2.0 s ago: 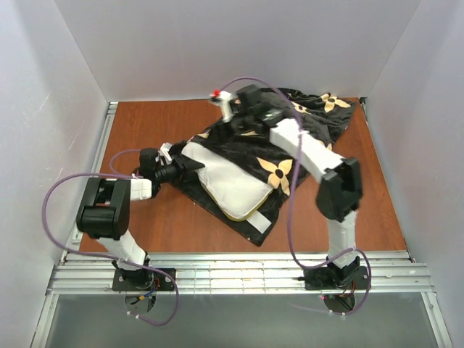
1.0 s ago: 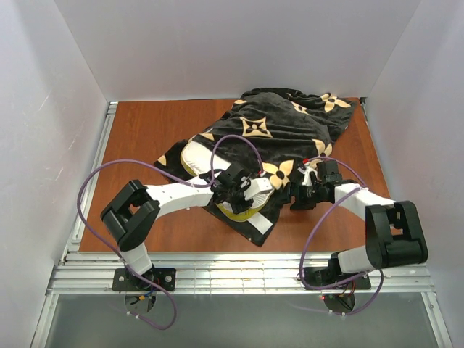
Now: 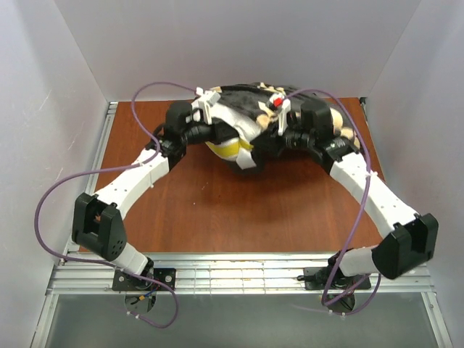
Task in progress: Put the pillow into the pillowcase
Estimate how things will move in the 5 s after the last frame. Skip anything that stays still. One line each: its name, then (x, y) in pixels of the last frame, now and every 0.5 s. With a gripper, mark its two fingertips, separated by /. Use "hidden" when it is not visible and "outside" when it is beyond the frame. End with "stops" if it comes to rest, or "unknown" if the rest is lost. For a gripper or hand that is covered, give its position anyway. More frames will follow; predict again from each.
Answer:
white pillow with yellow band: (273, 122) (278, 150) (274, 151) (267, 145) (265, 148) (265, 145) (264, 141) (264, 138) (264, 143) (264, 148) (264, 151)
black flower-patterned pillowcase: (280, 125) (290, 149) (282, 151) (271, 147) (270, 147) (269, 145) (268, 144) (267, 142) (267, 148) (267, 154) (267, 158)
left gripper: (236, 132)/(233, 138) (232, 166)/(228, 172) (240, 172)/(236, 176) (252, 172)/(246, 174) (249, 181)/(244, 189) (248, 171)/(243, 178) (246, 160)/(241, 168) (245, 150)/(240, 157) (234, 155)/(229, 162) (224, 160)/(218, 166) (216, 162)/(210, 167)
right gripper: (254, 141)/(257, 148) (255, 172)/(259, 178) (266, 189)/(270, 195) (281, 202)/(283, 210) (268, 195)/(270, 203) (265, 186)/(268, 194) (262, 178)/(266, 185) (259, 169)/(263, 176) (255, 163)/(260, 170) (252, 158)/(257, 165) (244, 151)/(250, 158)

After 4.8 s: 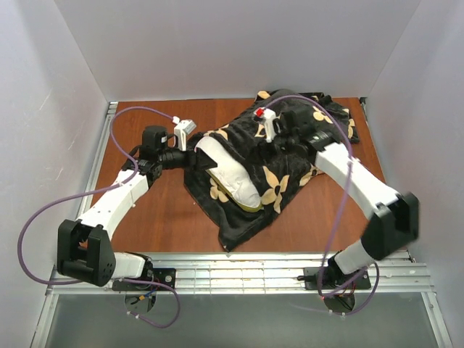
white pillow with yellow band: (264, 151) (265, 151) (266, 151) (271, 155) (272, 151) (272, 151) (275, 143) (273, 142) (271, 143) (265, 147) (255, 149)
black flower-patterned pillowcase: (267, 158) (267, 158) (267, 159) (267, 164) (268, 163) (268, 162) (271, 154) (271, 150) (269, 150) (256, 158) (245, 159)
left gripper: (217, 163)/(211, 169) (214, 159)/(208, 164) (215, 154)/(210, 159) (213, 148)/(212, 155) (196, 151)/(194, 159) (190, 161)/(181, 171) (204, 167)/(198, 174) (217, 161)/(213, 168) (225, 154)/(222, 162) (206, 160)/(202, 167) (192, 164)/(190, 171)
right gripper: (249, 154)/(255, 161) (233, 147)/(238, 153) (216, 137)/(221, 143) (216, 147)/(220, 154) (217, 171)/(223, 176) (221, 176)/(228, 181) (234, 147)/(238, 152) (235, 139)/(239, 143) (234, 137)/(237, 142) (240, 140)/(242, 145) (236, 143)/(240, 148)

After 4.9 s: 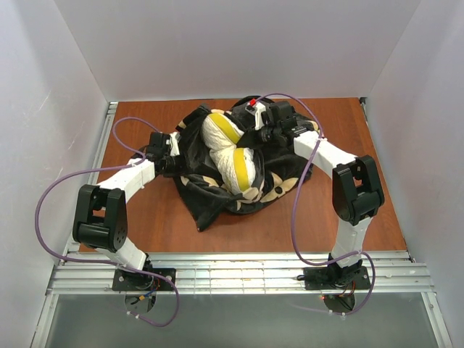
white pillow with yellow band: (255, 149) (256, 150) (257, 150) (257, 151) (259, 151) (261, 150) (263, 148) (264, 148) (266, 148) stops
black flower-patterned pillowcase: (244, 159) (247, 159) (250, 159) (252, 159) (254, 158) (257, 156) (259, 153) (260, 153) (259, 155) (262, 154) (265, 151)
left gripper: (191, 165)/(188, 171) (203, 163)/(200, 168) (215, 161)/(212, 165) (219, 166)/(216, 169) (220, 167)/(216, 172) (221, 163)/(218, 169) (223, 159)/(219, 166) (220, 158)/(216, 166) (208, 163)/(205, 170) (217, 164)/(214, 170) (224, 159)/(220, 166)

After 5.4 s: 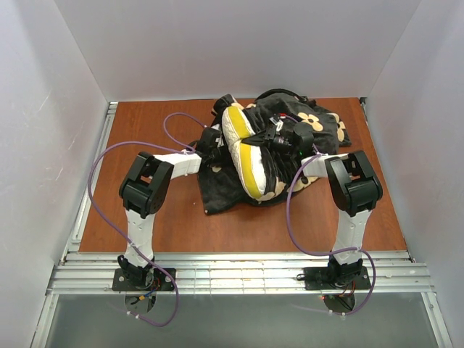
black flower-patterned pillowcase: (268, 149) (263, 150) (266, 154) (266, 156) (266, 156) (267, 156) (268, 156) (269, 156) stops
left gripper: (229, 155)/(225, 162) (207, 162)/(204, 167) (222, 167)/(218, 172) (228, 172)/(225, 177) (229, 171)/(225, 177) (228, 166)/(225, 172) (227, 161)/(223, 166) (225, 159)/(221, 165) (220, 174)/(216, 179) (215, 189)/(210, 194) (200, 169)/(198, 176)
right gripper: (241, 139)/(243, 144) (245, 132)/(248, 136) (230, 143)/(234, 148) (234, 139)/(239, 145) (242, 176)/(251, 180) (243, 182)/(252, 187) (242, 177)/(251, 184) (242, 174)/(250, 182) (243, 180)/(252, 187) (245, 185)/(253, 191) (241, 156)/(248, 163)

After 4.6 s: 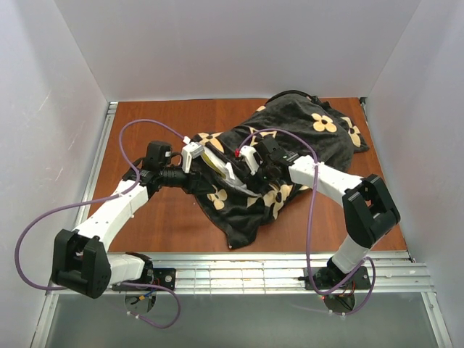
white pillow with yellow band: (277, 150) (275, 147) (275, 147) (273, 149) (272, 150) (271, 152) (270, 154) (270, 154) (269, 154) (268, 155) hidden
black flower-patterned pillowcase: (273, 160) (270, 158) (270, 158) (268, 160) (266, 163) (265, 165) (265, 168) (265, 169) (264, 168) (262, 169) (258, 169)
left gripper: (215, 189)/(210, 194) (196, 165)/(194, 171) (182, 156)/(179, 159) (184, 160)/(180, 164) (186, 164)/(182, 168) (191, 167)/(186, 172) (206, 170)/(202, 176) (214, 175)/(209, 180) (206, 171)/(202, 176) (194, 162)/(191, 167) (206, 148)/(203, 152)
right gripper: (245, 183)/(253, 191) (240, 149)/(246, 156) (215, 146)/(222, 150) (214, 149)/(221, 154) (214, 153)/(219, 157) (214, 156)/(219, 160) (215, 158)/(220, 161) (215, 159)/(220, 162) (221, 161)/(225, 165) (219, 168)/(226, 172) (222, 164)/(229, 169)

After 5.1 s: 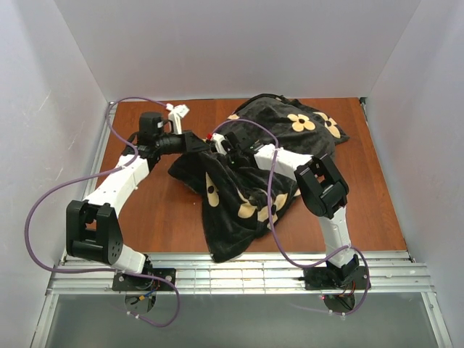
black flower-patterned pillowcase: (257, 169) (270, 165) (273, 166) (274, 171) (266, 165) (254, 155) (248, 156) (234, 154) (234, 154) (234, 154) (237, 144)
left gripper: (210, 145)/(207, 149) (200, 163)/(197, 167) (199, 161)/(197, 166) (214, 173)/(212, 178) (209, 152)/(207, 157) (191, 132)/(188, 138) (184, 151)/(181, 159) (159, 131)/(157, 139) (151, 157)/(145, 163) (148, 159)/(141, 165) (144, 146)/(139, 152)
right gripper: (223, 163)/(230, 168) (231, 147)/(237, 152) (234, 148)/(240, 153) (235, 153)/(241, 158) (225, 149)/(230, 155) (244, 134)/(250, 140) (285, 141)/(291, 149) (270, 165)/(276, 173) (315, 202)/(323, 210) (315, 200)/(323, 207) (341, 165)/(347, 171)

